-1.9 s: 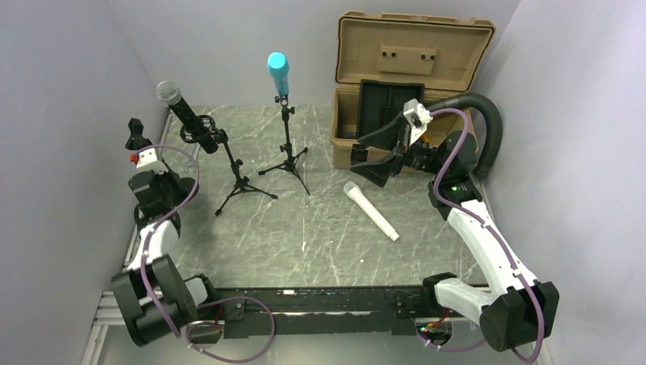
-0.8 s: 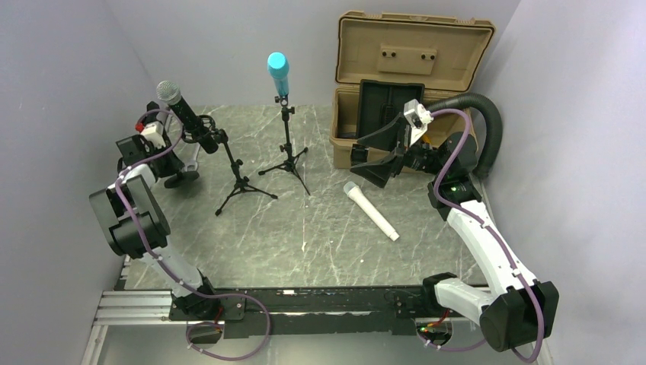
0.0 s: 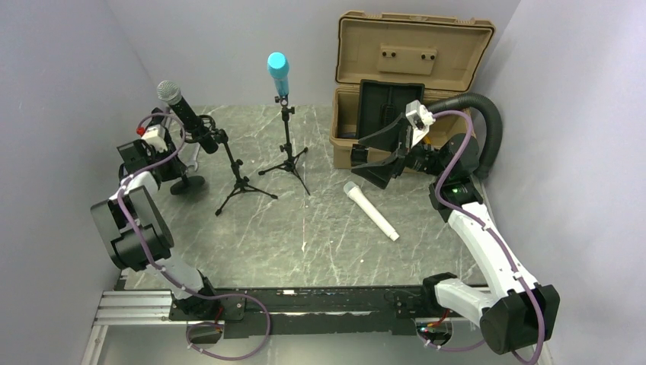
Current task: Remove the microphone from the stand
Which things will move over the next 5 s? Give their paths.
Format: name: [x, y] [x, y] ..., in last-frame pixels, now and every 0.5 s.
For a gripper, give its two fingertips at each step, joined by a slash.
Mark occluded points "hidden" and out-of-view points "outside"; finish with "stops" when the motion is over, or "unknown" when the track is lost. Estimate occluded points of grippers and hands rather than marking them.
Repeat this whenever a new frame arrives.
black round-base microphone stand: [174, 152] [176, 159] [175, 165] [175, 170] [173, 169] stops
robot's left gripper: [181, 168]/[186, 167] [180, 168]/[189, 167] [177, 171]/[193, 169] [171, 172]/[191, 169] [172, 169]/[185, 167] [170, 159]/[183, 157] [167, 159]/[187, 156] [147, 155]/[177, 154] [164, 165]/[196, 173] [214, 176]/[238, 193] [217, 160]/[239, 172]

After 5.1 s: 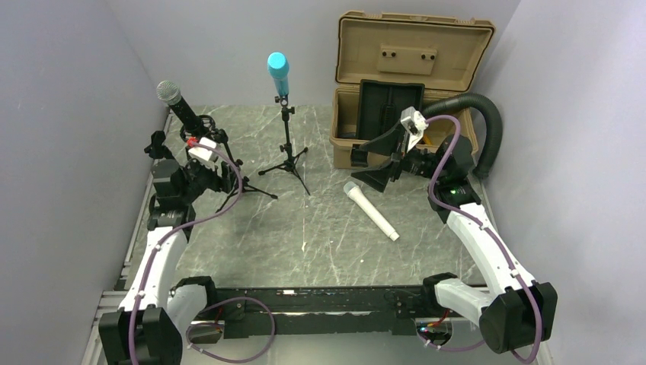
black tripod stand with shock mount: [230, 164] [230, 164] [230, 164] [232, 171] [252, 186] [283, 206] [300, 215] [305, 216] stops
black microphone with silver head: [188, 118] [188, 118] [188, 117] [195, 120] [229, 131] [281, 148] [308, 159] [313, 160] [312, 158] [314, 147] [331, 119]
robot's left gripper: [218, 158]/[239, 168] [225, 154]/[242, 162] [231, 150]/[239, 154] [237, 156]/[239, 157] [258, 180]/[259, 182] [294, 205]/[294, 207] [309, 219]/[309, 221] [312, 220]/[311, 221] stops
robot's right gripper: [352, 172]/[360, 146] [352, 172]/[360, 147] [352, 173]/[359, 148] [352, 175]/[360, 149] [349, 180]/[357, 154] [333, 182]/[336, 151] [318, 175]/[319, 148] [306, 167]/[304, 146] [301, 160]/[300, 151] [303, 152]/[303, 141] [311, 128]/[314, 115]

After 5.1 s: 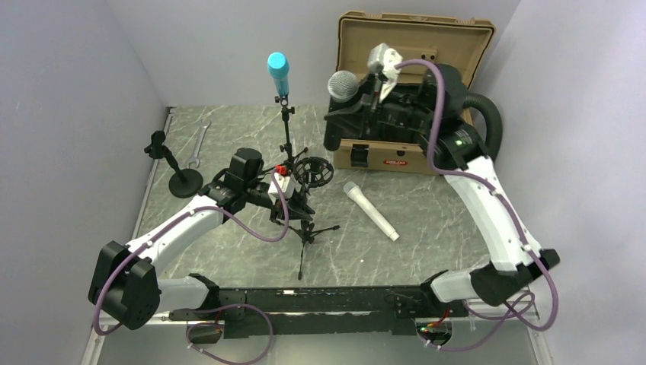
black tripod stand with shock mount: [307, 214] [307, 214] [306, 214] [306, 214] [306, 214] [306, 214] [306, 214] [304, 213] [301, 205] [304, 194] [308, 186]
black microphone with silver head: [338, 110] [381, 140] [402, 199] [408, 214] stops
robot's left gripper: [313, 216]/[313, 218] [312, 215]/[312, 217] [311, 215]/[311, 217] [311, 215]/[311, 217] [311, 215]/[311, 217] [311, 215]/[311, 217] [311, 215]/[310, 216] [308, 214]/[308, 215] [309, 202]/[309, 204] [312, 188]/[313, 190] [316, 170]/[316, 171]
robot's right gripper: [324, 115]/[330, 100] [368, 139]/[378, 127] [391, 198]/[399, 189] [395, 211]/[403, 204] [392, 215]/[400, 208] [389, 213]/[396, 207] [385, 214]/[398, 203] [385, 187]/[404, 171] [351, 203]/[358, 179] [330, 215]/[330, 192] [322, 210]/[322, 189]

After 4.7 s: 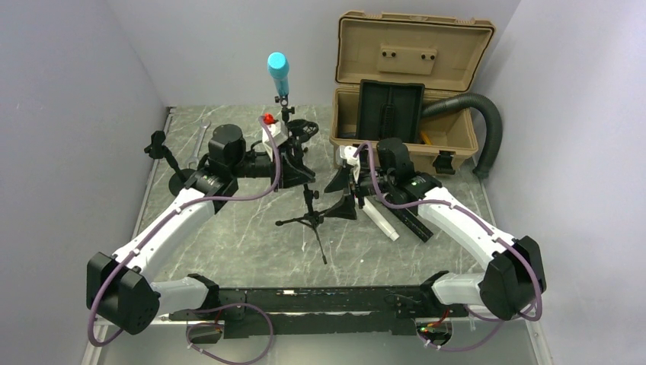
black tripod stand with shock mount: [308, 189] [308, 183] [309, 180] [311, 182] [316, 163] [321, 144] [319, 142] [319, 144] [317, 150] [316, 156] [315, 158]
robot's left gripper: [315, 177]/[315, 178] [316, 167]/[316, 168] [316, 165]/[316, 166] [314, 160]/[317, 171] [306, 161]/[309, 190] [316, 157]/[318, 176] [330, 162]/[330, 174] [331, 165]/[331, 169] [330, 172]/[330, 173] [325, 180]/[325, 181] [324, 183]/[324, 184]
robot's right gripper: [324, 214]/[324, 192] [318, 202]/[319, 181] [307, 193]/[308, 182] [305, 192]/[305, 187] [317, 175]/[318, 169] [314, 149]/[315, 144] [314, 147]/[314, 141] [314, 151]/[314, 146] [318, 158]/[321, 140] [328, 164]/[330, 145] [324, 167]/[325, 155]

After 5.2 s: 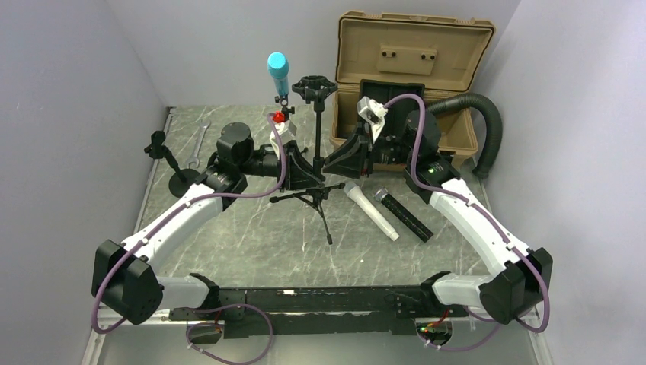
black tripod stand with shock mount: [315, 159] [314, 165] [313, 169] [312, 171] [312, 171] [312, 171] [311, 169] [308, 164] [305, 165] [310, 173] [311, 173]
robot's left gripper: [325, 182]/[324, 184] [323, 187]/[323, 188] [322, 190]/[322, 192] [320, 193]/[320, 194] [319, 194]/[319, 195] [319, 194]/[319, 195] [319, 188]/[319, 189] [317, 184]/[317, 185] [315, 186]/[315, 187] [316, 194]/[316, 196] [317, 194]/[317, 196]
robot's right gripper: [323, 167]/[323, 161] [322, 173]/[322, 164] [329, 179]/[332, 156] [335, 182]/[339, 156] [322, 180]/[322, 168] [320, 179]/[320, 172] [319, 171]/[321, 163] [322, 174]/[329, 153] [330, 180]/[339, 149] [321, 185]/[321, 167] [319, 181]/[319, 176]

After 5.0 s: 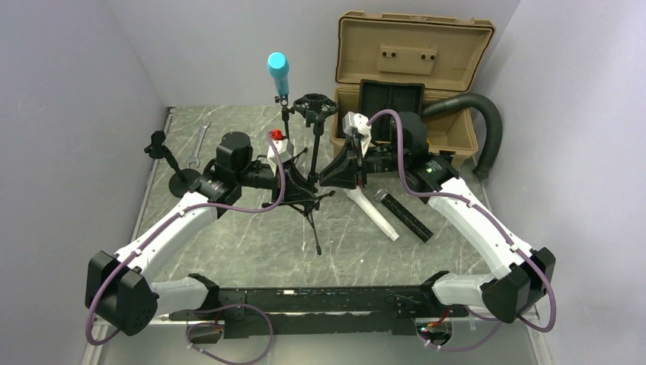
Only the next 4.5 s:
robot's right gripper: [319, 181]/[319, 176] [321, 178]/[322, 170] [328, 188]/[333, 166] [333, 191]/[338, 165] [326, 189]/[327, 174] [324, 187]/[324, 179] [324, 186]/[324, 180] [324, 182]/[326, 174] [330, 187]/[335, 165] [345, 169]/[353, 140]

